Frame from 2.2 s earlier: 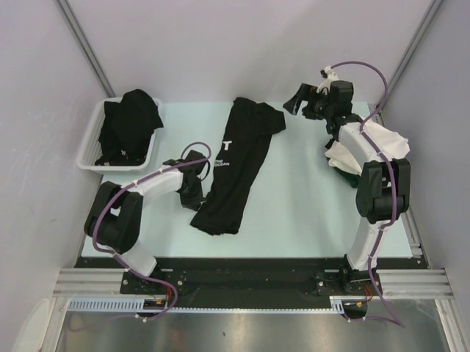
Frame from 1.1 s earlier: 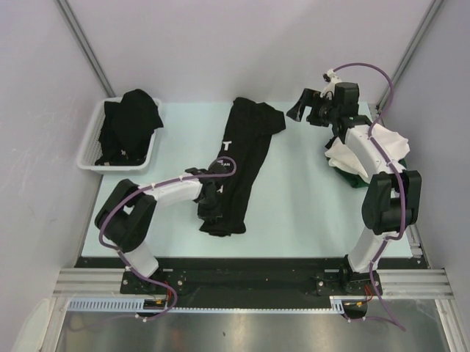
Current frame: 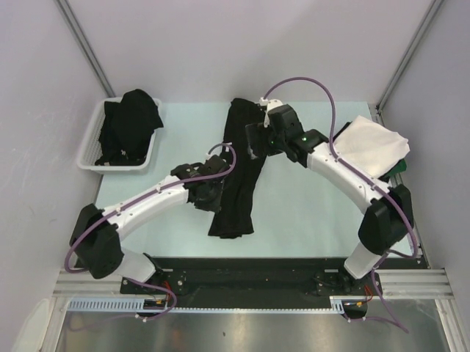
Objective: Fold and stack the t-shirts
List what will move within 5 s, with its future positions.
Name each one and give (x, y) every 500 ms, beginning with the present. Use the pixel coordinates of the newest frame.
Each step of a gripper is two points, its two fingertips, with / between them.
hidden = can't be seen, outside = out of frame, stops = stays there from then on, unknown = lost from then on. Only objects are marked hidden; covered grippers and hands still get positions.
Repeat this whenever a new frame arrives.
robot's left gripper: (210, 209)/(215, 210) (185, 186)/(195, 186) (162, 171)/(191, 168) (164, 177)/(192, 175) (167, 177)/(195, 177) (168, 178)/(196, 178) (165, 180)/(193, 180) (168, 186)/(195, 186) (186, 203)/(211, 202) (205, 220)/(227, 219) (214, 228)/(233, 226)
robot's right gripper: (252, 149)/(275, 143) (264, 162)/(290, 156) (266, 178)/(290, 179) (249, 201)/(271, 205) (242, 212)/(263, 216) (239, 215)/(258, 221) (230, 215)/(245, 221) (238, 224)/(241, 225) (245, 225)/(246, 225) (252, 227)/(252, 227) (252, 227)/(253, 227)

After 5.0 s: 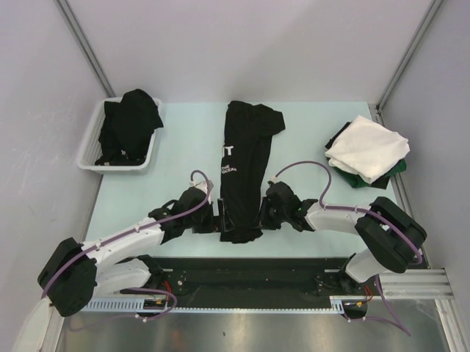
black t-shirt with white lettering: (246, 168) (246, 168) (247, 168) (248, 166) (249, 156) (250, 146) (250, 143) (249, 141) stops
robot's left gripper: (213, 227)/(233, 226) (220, 232)/(234, 231) (232, 235)/(235, 235) (235, 231)/(235, 231) (239, 204)/(239, 204) (237, 185)/(237, 185) (237, 164)/(237, 164) (236, 145)/(236, 145) (231, 141)/(231, 141) (228, 140)/(231, 140) (219, 141)/(221, 141)
robot's right gripper: (252, 227)/(253, 227) (253, 226)/(253, 226) (255, 226)/(255, 226) (257, 222)/(257, 222) (257, 200)/(257, 200) (261, 175)/(261, 175) (261, 153)/(261, 153) (260, 137)/(260, 137) (257, 135)/(257, 135) (259, 131)/(265, 134) (262, 134)/(262, 134)

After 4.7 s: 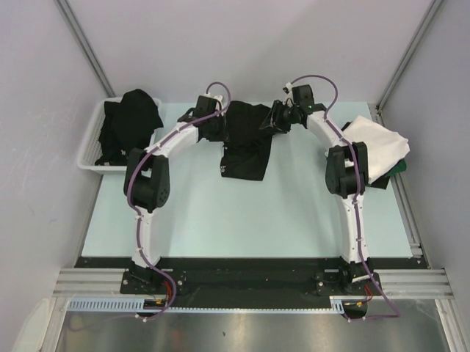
robot's left gripper: (225, 139)/(228, 139) (215, 148)/(216, 148) (213, 152)/(213, 152) (212, 153)/(212, 153) (211, 159)/(211, 159) (213, 163)/(213, 163) (214, 162)/(214, 162) (213, 163)/(213, 163) (214, 164)/(214, 164) stops
robot's right gripper: (260, 129)/(266, 131) (253, 145)/(253, 145) (240, 158)/(240, 158) (242, 147)/(242, 147) (256, 129)/(256, 129) (244, 139)/(244, 139) (237, 149)/(237, 149) (249, 136)/(249, 136) (254, 134)/(254, 134) (240, 133)/(240, 133) (241, 133)/(241, 133)

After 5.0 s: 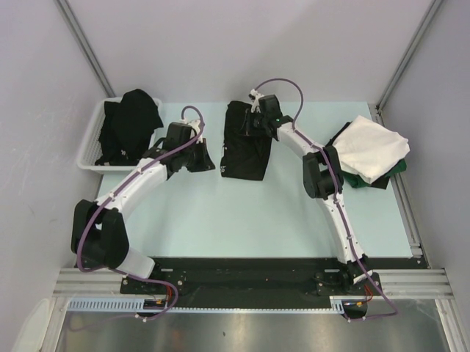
black t-shirt with white lettering: (248, 139) (248, 139) (248, 139) (248, 139) (248, 139) (249, 138) (247, 143) (243, 164) (242, 172) stops
robot's left gripper: (214, 167)/(214, 167) (214, 170)/(214, 170) (222, 181)/(222, 181) (222, 176)/(231, 174) (220, 174)/(229, 173) (225, 170)/(229, 169) (228, 173)/(228, 173) (230, 207)/(230, 207) (227, 211)/(227, 211) stops
robot's right gripper: (241, 133)/(241, 133) (247, 129)/(247, 129) (263, 122)/(265, 121) (278, 132)/(280, 132) (279, 133)/(280, 132) (284, 131)/(285, 130) (284, 133)/(286, 133) (280, 176)/(283, 177) (269, 202)/(275, 204) (252, 211)/(259, 212) (255, 209)/(262, 210)

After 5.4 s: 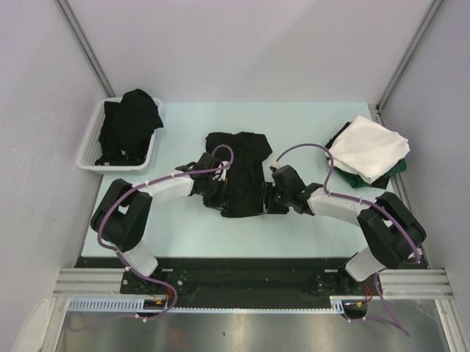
black t-shirt with white lettering: (242, 172) (241, 173) (241, 173) (243, 171) (242, 162) (239, 155) (238, 151) stops
robot's left gripper: (227, 210)/(227, 210) (227, 211)/(227, 211) (227, 211)/(227, 211) (227, 204)/(227, 204) (229, 177)/(229, 177) (218, 155)/(218, 155) (219, 140)/(219, 140) (219, 140)/(219, 140) (213, 144)/(213, 144) (207, 144)/(209, 144) (201, 134)/(205, 133)
robot's right gripper: (258, 211)/(266, 212) (258, 212)/(267, 212) (259, 210)/(259, 210) (266, 204)/(266, 204) (265, 168)/(265, 168) (254, 138)/(254, 138) (257, 129)/(257, 129) (257, 132)/(257, 132) (251, 132)/(251, 132) (254, 127)/(268, 135) (257, 122)/(272, 129)

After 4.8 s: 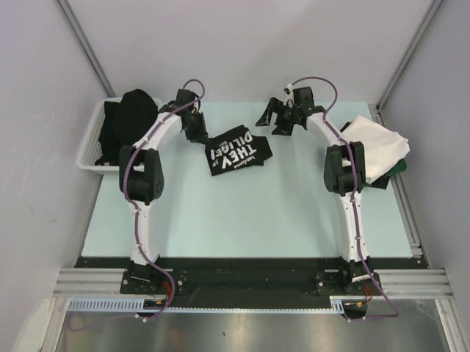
black t-shirt with white lettering: (237, 151) (236, 150) (236, 150) (236, 150) (236, 150) (236, 150) (236, 150) (236, 150) (239, 153) (245, 158) (251, 163)
robot's left gripper: (205, 142)/(208, 141) (204, 130)/(206, 130) (215, 146)/(216, 146) (213, 151)/(215, 150) (208, 148)/(210, 148) (206, 152)/(208, 151) (204, 151)/(206, 151) (204, 152)/(206, 152) (204, 151)/(206, 151) (215, 149)/(216, 148) (219, 157)/(228, 154)
robot's right gripper: (257, 126)/(272, 133) (257, 126)/(272, 133) (251, 136)/(268, 141) (256, 163)/(276, 168) (256, 165)/(275, 171) (253, 159)/(270, 166) (249, 155)/(265, 163) (251, 163)/(253, 164) (254, 165)/(254, 165) (268, 169)/(268, 169) (274, 174)/(274, 174)

